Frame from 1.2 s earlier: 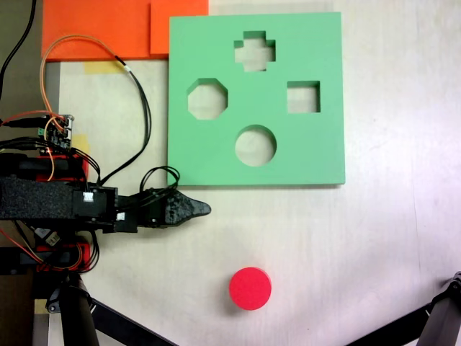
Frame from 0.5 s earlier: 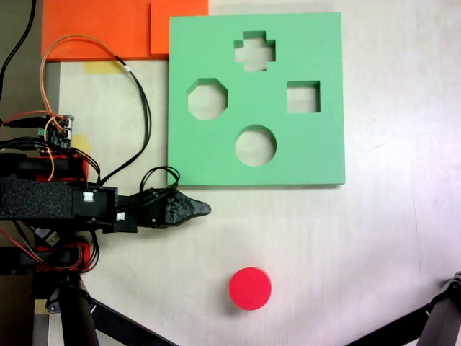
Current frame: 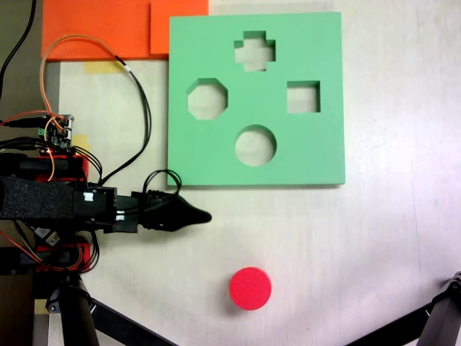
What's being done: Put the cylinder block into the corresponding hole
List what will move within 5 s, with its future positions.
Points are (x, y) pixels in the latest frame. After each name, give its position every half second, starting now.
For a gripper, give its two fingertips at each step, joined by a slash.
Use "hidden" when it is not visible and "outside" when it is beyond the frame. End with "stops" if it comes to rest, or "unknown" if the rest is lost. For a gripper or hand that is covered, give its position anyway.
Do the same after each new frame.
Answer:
red cylinder block: (250, 288) (250, 288) (250, 288) (250, 288) (255, 289) (253, 277) (245, 222) (244, 156) (254, 139) (259, 135) (257, 139)
gripper: (216, 221)/(200, 213) (199, 272)/(210, 235) (211, 308)/(232, 254) (240, 327)/(261, 271) (260, 321)/(275, 283) (256, 314)/(270, 276) (254, 242)/(257, 200) (262, 166)/(248, 132) (280, 155)/(263, 124) (284, 147)/(265, 118) (266, 167)/(243, 130)

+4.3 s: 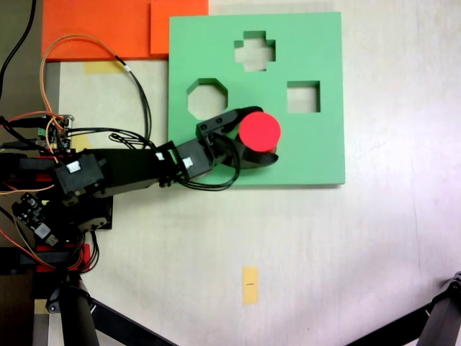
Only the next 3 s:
red cylinder block: (259, 133) (258, 137) (256, 141) stops
gripper: (284, 147)/(266, 118) (274, 159)/(254, 127) (250, 164)/(225, 129) (243, 195)/(231, 196) (212, 205)/(194, 209) (212, 203)/(193, 208) unknown

